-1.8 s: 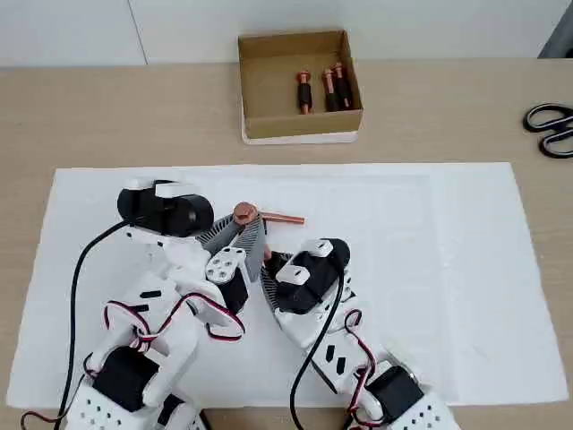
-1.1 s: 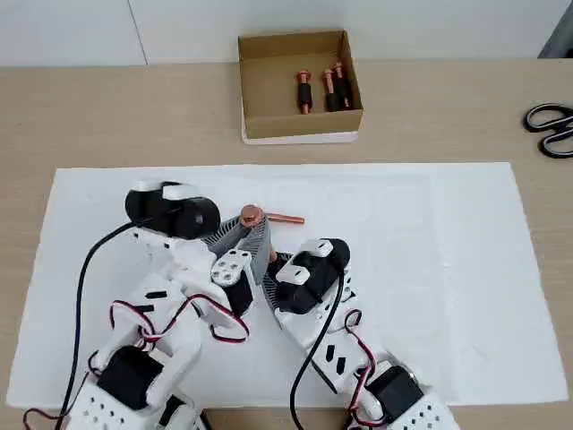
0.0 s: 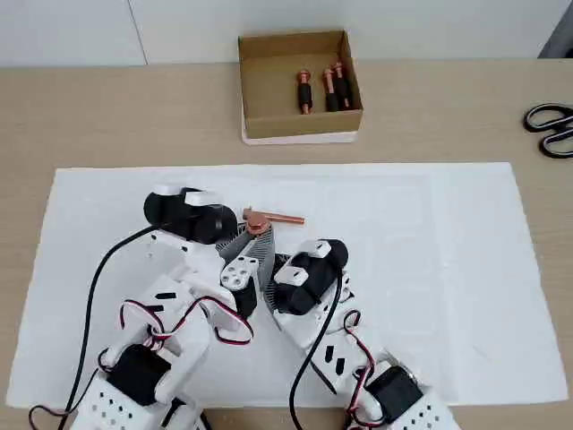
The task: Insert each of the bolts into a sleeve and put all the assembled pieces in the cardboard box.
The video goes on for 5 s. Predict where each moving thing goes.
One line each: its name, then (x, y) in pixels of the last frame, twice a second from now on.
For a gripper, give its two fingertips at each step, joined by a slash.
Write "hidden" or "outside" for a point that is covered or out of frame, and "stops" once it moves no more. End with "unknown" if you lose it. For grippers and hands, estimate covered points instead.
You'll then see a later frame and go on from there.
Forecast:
copper bolt: (264, 241) (264, 243) (265, 248) (267, 256) (270, 264) (273, 267) (301, 251) (348, 225) (395, 187) (425, 97) (382, 5)
black sleeve: hidden hidden hidden hidden hidden (275, 271) (303, 256) (349, 231) (396, 195) (435, 129) hidden
left gripper: (251, 225)/(269, 227) (252, 228)/(269, 229) (252, 235)/(269, 237) (255, 245)/(272, 249) (261, 254)/(276, 259) (245, 253)/(274, 261) (196, 253)/(230, 258) (133, 258)/(161, 256) (83, 265)/(108, 256) (85, 274)/(110, 266) (79, 277)/(102, 270)
right gripper: (265, 267)/(281, 256) (265, 267)/(281, 256) (264, 268)/(280, 257) (264, 268)/(280, 257) (265, 268)/(281, 257) (266, 268)/(283, 257) (293, 251)/(312, 241) (338, 222)/(360, 213) (382, 183)/(410, 175) (408, 95)/(443, 86) (363, 23)/(387, 11)

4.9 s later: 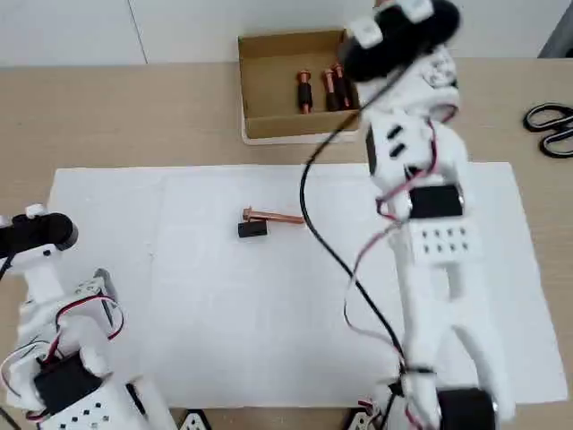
copper bolt: (382, 5) hidden hidden hidden hidden hidden hidden (304, 89) stops
copper bolt with black sleeve: (304, 92) hidden hidden hidden hidden hidden hidden (287, 93) stops
right gripper: (372, 18)/(397, 5) (325, 45)/(344, 36) (287, 69)/(302, 62) (287, 79)/(303, 72) (287, 79)/(303, 72) (286, 79)/(314, 64) (289, 65)/(326, 44) (307, 37)/(352, 15) (368, 34)/(437, 10) (429, 31)/(522, 5) (398, 129)/(477, 106)

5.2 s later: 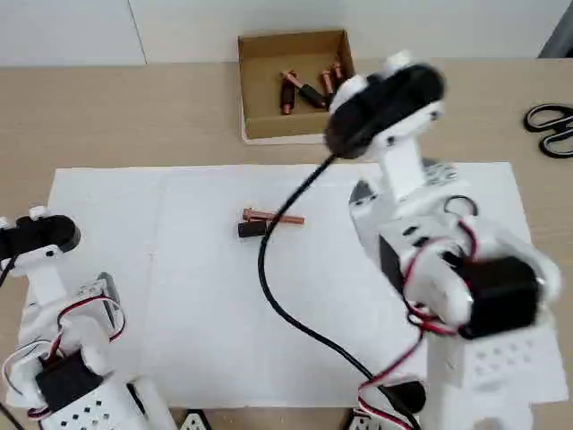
right gripper: (363, 182)/(428, 161) (333, 197)/(387, 179) (302, 201)/(345, 177) (252, 233)/(276, 186) (238, 229)/(259, 186) (227, 230)/(250, 190) (231, 234)/(249, 201) (238, 238)/(250, 213) (241, 239)/(249, 218) (238, 233)/(246, 215) (231, 213)/(243, 196)

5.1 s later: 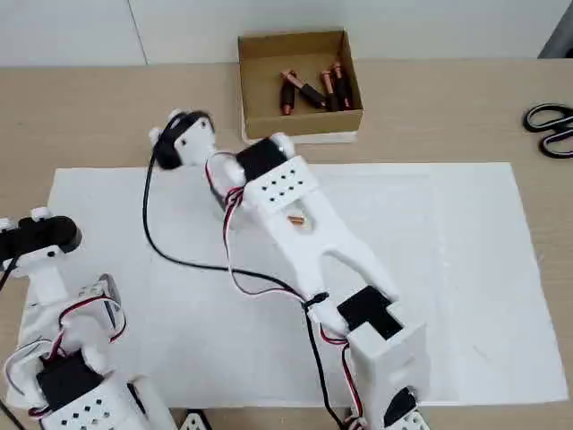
black sleeve: hidden (340, 199) (358, 221) (355, 229) (351, 236) (349, 240) (347, 239) (346, 238) (362, 229) (383, 217) (399, 214)
left gripper: (81, 280)/(106, 275) (81, 280)/(106, 275) (81, 280)/(106, 275) (81, 280)/(106, 275) (81, 280)/(106, 275) (81, 280)/(106, 275) (81, 280)/(106, 275) (81, 280)/(106, 275) (82, 270)/(108, 264) (84, 258)/(110, 251) (115, 213)/(149, 208)
right gripper: (229, 207)/(242, 190) (329, 197)/(350, 193) (346, 220)/(369, 217) (343, 228)/(365, 224) (340, 236)/(362, 232) (338, 241)/(359, 236) (336, 239)/(358, 235) (335, 239)/(357, 235) (351, 227)/(373, 225) (371, 213)/(394, 212) (387, 209)/(411, 209)

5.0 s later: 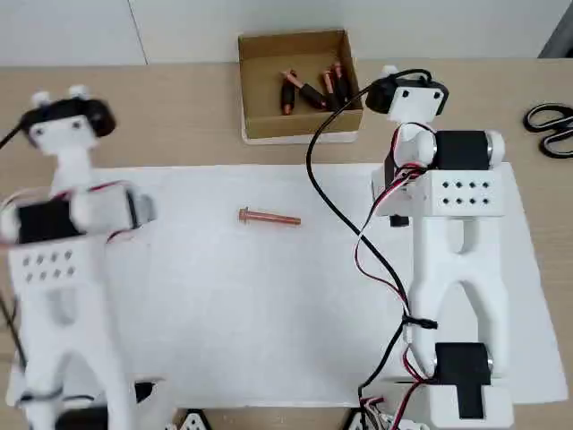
copper bolt: (269, 218) (269, 218) (269, 218) (269, 218) (269, 218) (270, 215) (269, 218) (269, 228) (272, 232) (264, 234) (264, 234)
black sleeve: (399, 214) (400, 220) (400, 220) (400, 220) (400, 220) (398, 228) stops
left gripper: (115, 213)/(149, 208) (208, 218)/(244, 215) (232, 225)/(265, 216) (239, 231)/(266, 212) (243, 230)/(263, 213) (242, 228)/(261, 211) (244, 236)/(271, 212) (249, 231)/(265, 219) (261, 232)/(275, 225) (249, 225)/(264, 219) (246, 228)/(268, 220)
right gripper: (387, 209)/(411, 209) (388, 215)/(412, 215) (389, 215)/(412, 215) (389, 215)/(412, 215) (389, 215)/(412, 215) (387, 222)/(411, 222) stops

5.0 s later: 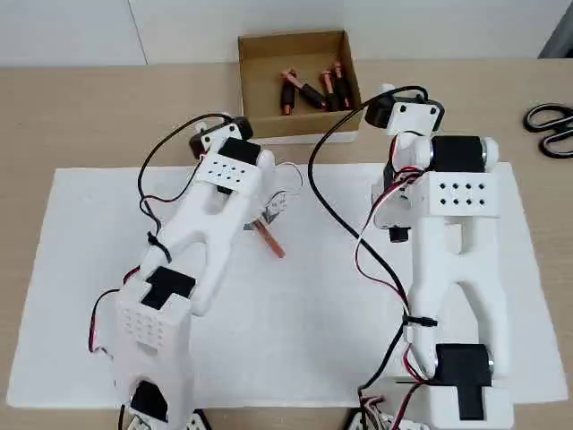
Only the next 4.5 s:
copper bolt: (264, 234) (262, 234) (256, 233) (247, 230) (239, 228) (234, 226) (241, 182) (241, 181) (241, 183) (237, 165)
black sleeve: (398, 228) (398, 228) (398, 228) (398, 228) (398, 228) (398, 226) hidden (426, 179) hidden (396, 203)
left gripper: (246, 228)/(268, 220) (240, 229)/(259, 218) (236, 226)/(254, 217) (234, 221)/(251, 216) (233, 215)/(248, 215) (229, 212)/(244, 213) (234, 165)/(249, 166) (234, 164)/(249, 165) (234, 166)/(249, 167) (228, 143)/(245, 143)
right gripper: (387, 223)/(411, 223) (387, 223)/(411, 223) (387, 223)/(411, 223) (387, 223)/(411, 223) (387, 223)/(411, 223) (387, 220)/(411, 220) (394, 191)/(421, 191) (407, 186)/(439, 183) (399, 196)/(427, 192) (383, 197)/(408, 192)

